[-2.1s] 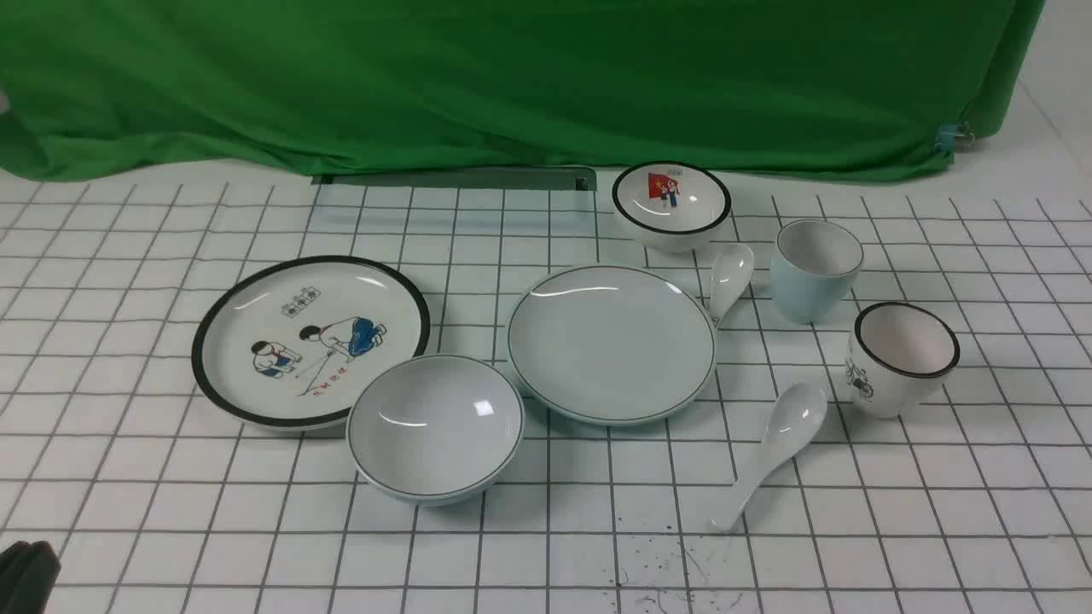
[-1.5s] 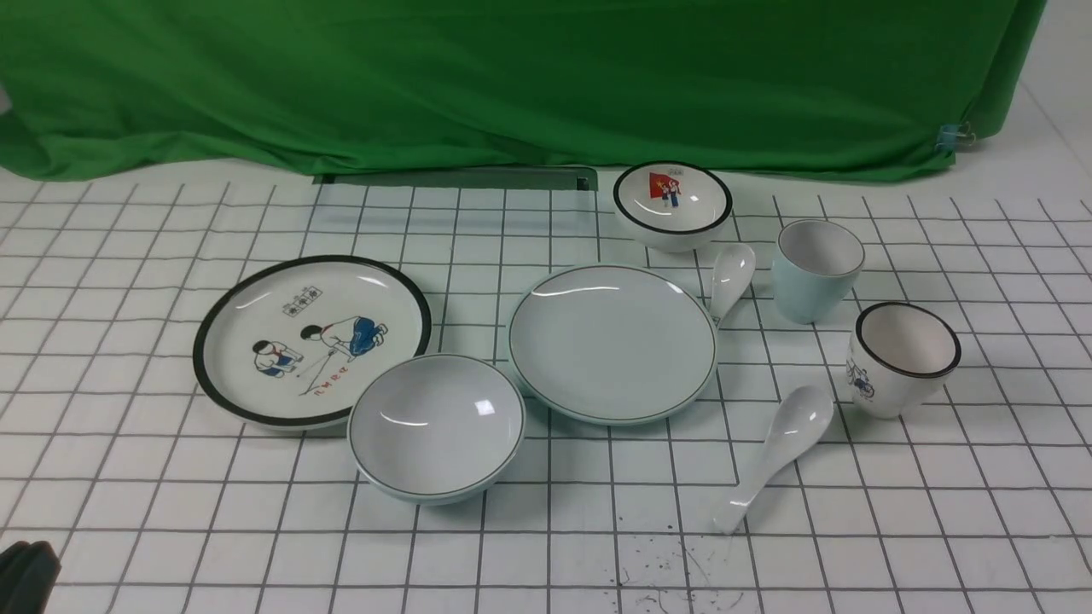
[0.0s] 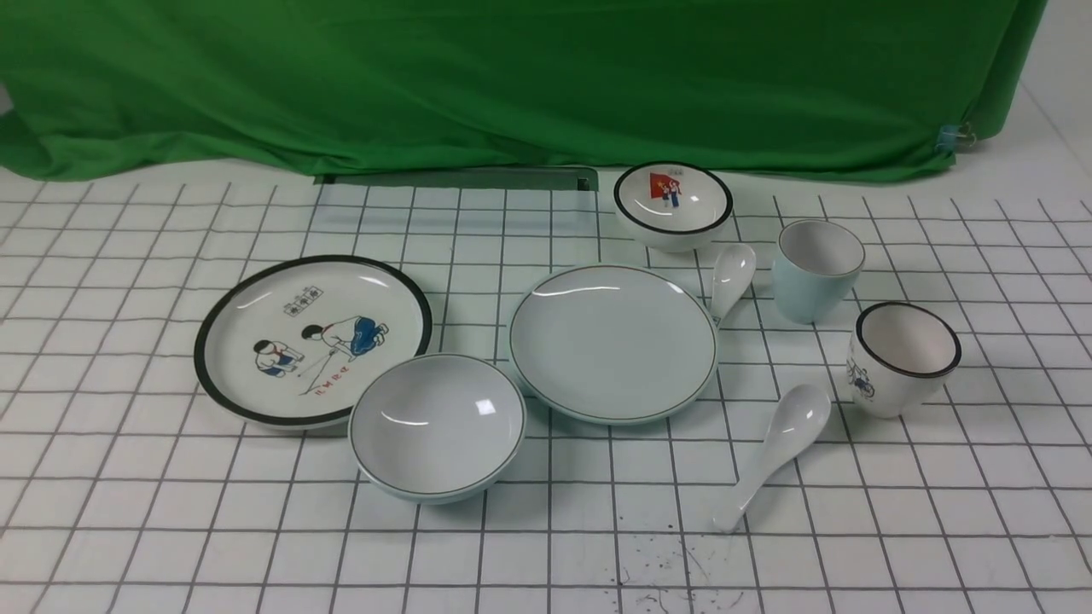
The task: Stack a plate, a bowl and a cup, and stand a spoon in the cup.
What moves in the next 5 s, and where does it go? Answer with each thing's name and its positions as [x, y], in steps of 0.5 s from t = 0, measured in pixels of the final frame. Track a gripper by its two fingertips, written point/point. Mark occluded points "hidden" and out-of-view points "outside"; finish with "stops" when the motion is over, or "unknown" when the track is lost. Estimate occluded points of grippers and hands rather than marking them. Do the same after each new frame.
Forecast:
pale blue bowl: [435, 428] [434, 429] [434, 432] [471, 410] [602, 301] [606, 322] [609, 334] stops
pale blue cup: [816, 269] [816, 269] [816, 269] [816, 269] [816, 269] [816, 269] [816, 269] [816, 262] [778, 242] [616, 284] [622, 314]
robot's left gripper: outside [256, 296]/[260, 296] [333, 408]/[393, 416] [384, 421]/[388, 421] [557, 275]/[560, 276] [549, 315]/[560, 318] [494, 173]/[554, 193] [328, 66]/[355, 78] [84, 389]/[102, 397] [167, 443]/[182, 449] [193, 448]/[194, 448]
robot's right gripper: outside outside [946, 480]/[948, 479] [938, 459]/[940, 458] [937, 459]/[939, 459] [929, 457]/[952, 450] [862, 240]/[924, 225] [834, 254]/[867, 250] [840, 182]/[849, 180] [637, 262]/[644, 258] [643, 287]/[667, 271]

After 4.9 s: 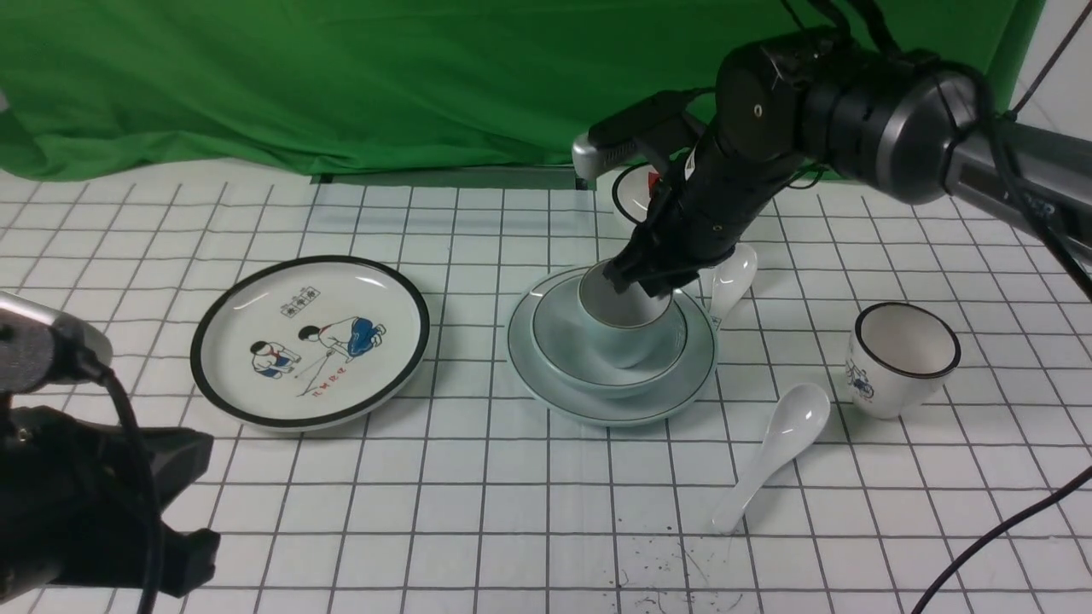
large pale ceramic spoon: [775, 452] [775, 452] [775, 452] [738, 410] [647, 306] [592, 215] [583, 240] [573, 263] [589, 302] [597, 312] [597, 312]
robot's left gripper: [193, 450]/[193, 450] [194, 447]/[195, 447] [196, 445]/[196, 445] [198, 440]/[198, 440] [201, 432]/[201, 432] [203, 424]/[203, 425] [204, 422]/[204, 422] [204, 421]/[204, 421] [158, 389]/[158, 389] [49, 329]/[50, 330] [49, 329]/[50, 330]
robot's right gripper: [647, 284]/[662, 274] [688, 222]/[718, 183] [771, 467]/[756, 417] [766, 489]/[749, 455] [694, 408]/[694, 396] [602, 227]/[610, 221] [577, 245]/[586, 239] [564, 270]/[577, 261] [577, 257]/[589, 243] [1046, 218]/[1048, 216] [1003, 490]/[1008, 486]

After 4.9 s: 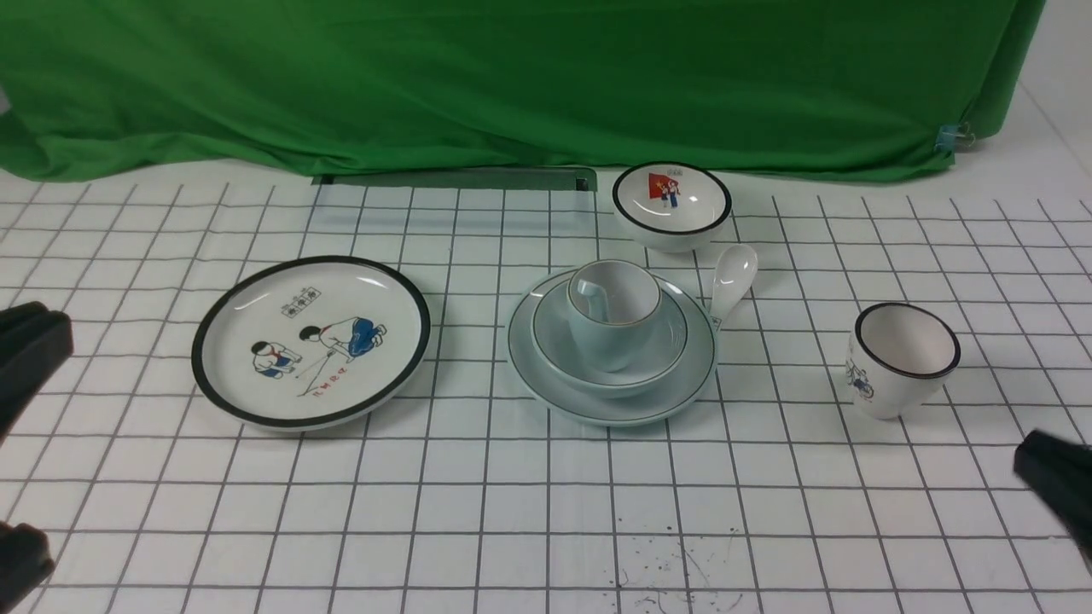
robot's left gripper: [49, 329]/[50, 330] [49, 329]/[50, 330] [49, 329]/[49, 329] [49, 330]/[50, 330] [50, 330]/[50, 330] [38, 511]/[38, 511] [67, 569]/[67, 570] stops
robot's right gripper: [1034, 448]/[1037, 445] [969, 607]/[970, 606] outside outside outside outside outside outside stops

